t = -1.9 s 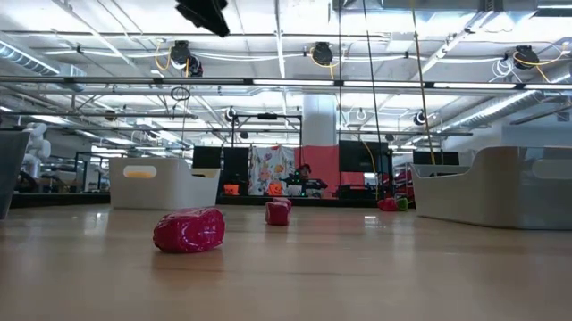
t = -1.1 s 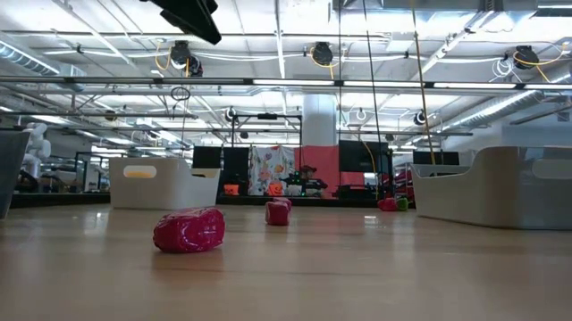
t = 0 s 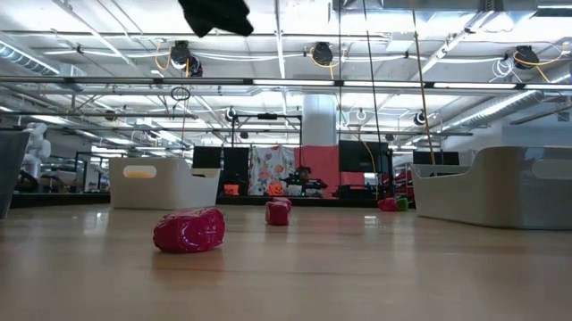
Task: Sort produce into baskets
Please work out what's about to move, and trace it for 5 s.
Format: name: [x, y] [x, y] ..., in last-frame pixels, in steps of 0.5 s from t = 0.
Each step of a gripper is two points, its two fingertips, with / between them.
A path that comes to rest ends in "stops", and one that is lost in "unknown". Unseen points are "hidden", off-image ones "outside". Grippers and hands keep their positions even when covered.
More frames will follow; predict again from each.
robot's left gripper: [250, 34]/[245, 17] [254, 42]/[250, 25] [170, 70]/[160, 59] [145, 57]/[139, 52] [177, 58]/[169, 60] [166, 14]/[161, 8] [158, 18]/[152, 10] [146, 14]/[142, 7] [146, 15]/[144, 8] [146, 16]/[144, 8] [145, 20]/[143, 13]

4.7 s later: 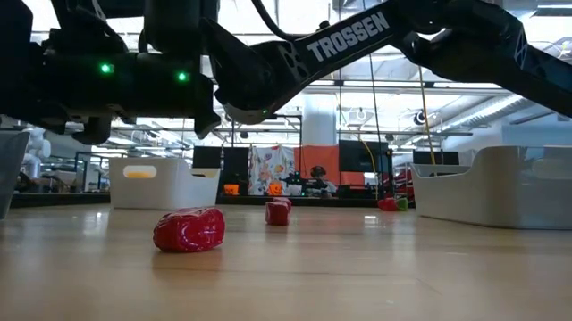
robot's left gripper: [147, 15]/[144, 7] [142, 27]/[140, 21] [160, 49]/[154, 38] [180, 69]/[176, 60] [183, 77]/[180, 69] [183, 79]/[182, 72] [181, 88]/[179, 81] [189, 75]/[187, 68] [204, 89]/[203, 84] [212, 98]/[213, 95] [214, 100]/[214, 97]
robot's right gripper: outside [20, 45]/[63, 77] [278, 92]/[285, 88] [347, 119]/[354, 113] [400, 160]/[405, 153] [395, 167]/[400, 161] [395, 169]/[401, 165] [402, 182]/[411, 178] [410, 201]/[417, 196] [408, 201]/[405, 195] [410, 213]/[403, 206]

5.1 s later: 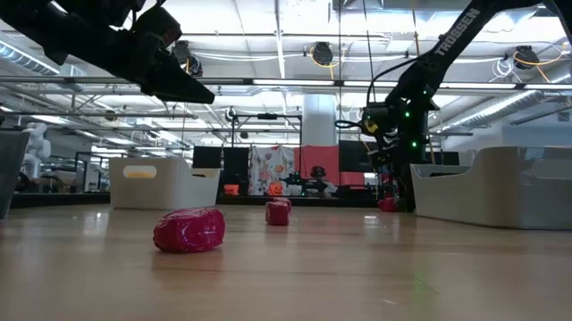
green toy pepper: [401, 204] [367, 176] [333, 148] [299, 120] hidden hidden hidden hidden hidden hidden hidden
robot's left gripper: [214, 100]/[214, 97] [214, 99]/[214, 95] [211, 84]/[211, 78] [186, 77]/[185, 69] [175, 95]/[177, 89] [168, 108]/[170, 104] [167, 110]/[168, 105] [166, 109]/[165, 102] [174, 114]/[167, 100] [218, 166]/[212, 159] [191, 154]/[183, 149]
robot's right gripper: [410, 213]/[404, 207] [414, 211]/[413, 211] [394, 190]/[394, 190] [307, 133]/[307, 133] [109, 25]/[109, 25] outside outside outside/[81, 22] [299, 48]/[307, 52] [288, 43]/[294, 44] [265, 71]/[275, 71]

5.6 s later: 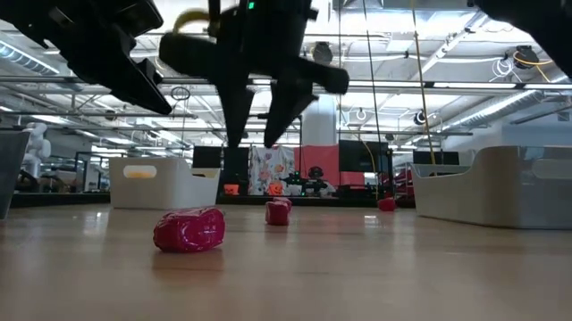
red wrapped produce piece: [277, 213] [277, 213] [277, 213] [278, 213] [307, 202] [375, 176] [443, 149] hidden hidden hidden hidden
robot's left gripper: [170, 112]/[159, 103] [171, 111]/[161, 102] [170, 111]/[160, 103] [169, 112]/[159, 103] [170, 112]/[160, 104] [169, 112]/[159, 104] [172, 111]/[163, 103] [183, 97]/[175, 87] [182, 97]/[174, 87] [182, 85]/[171, 72] [203, 116]/[192, 107]
robot's right gripper: [237, 149]/[267, 148] [252, 202]/[290, 193] [256, 207]/[293, 197] [268, 232]/[298, 222] [302, 179]/[308, 177] [331, 96]/[337, 95] [437, 142]/[443, 140] [469, 155]/[484, 148] [398, 76]/[419, 92] outside outside

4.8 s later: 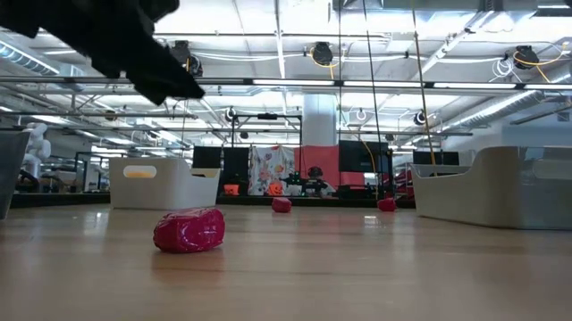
robot's left gripper: [203, 91]/[192, 78] [201, 120]/[189, 110] [200, 120]/[189, 110] [201, 121]/[190, 110] [202, 120]/[190, 111] [195, 127]/[181, 118] [191, 132]/[178, 124] [188, 133]/[173, 125] [149, 169]/[129, 164] [154, 165]/[134, 160] [155, 163]/[136, 159]
robot's right gripper: outside outside outside outside [511, 127]/[503, 127] [441, 128]/[440, 124] [472, 149]/[476, 141] [354, 85]/[367, 103] [187, 55]/[202, 81] [140, 153]/[158, 163] [180, 194]/[188, 196]

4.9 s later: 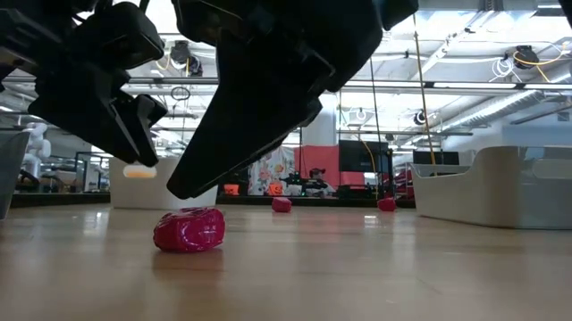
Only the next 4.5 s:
red wrapped produce piece: [189, 230] [190, 230] [232, 185] [314, 146] [403, 132] hidden hidden hidden hidden hidden
robot's left gripper: [154, 164]/[135, 160] [157, 161]/[137, 156] [156, 162]/[137, 156] [156, 162]/[137, 156] [146, 168]/[124, 164] [153, 163]/[133, 159] [173, 149]/[154, 150] [227, 122]/[216, 125] stops
robot's right gripper: [179, 193]/[188, 196] [179, 257]/[187, 243] [208, 239]/[211, 233] [328, 133]/[324, 131] [397, 136]/[393, 131] [470, 143]/[473, 137] [438, 136]/[449, 128] [374, 155]/[387, 155] [381, 202]/[391, 200] [383, 214]/[393, 211]

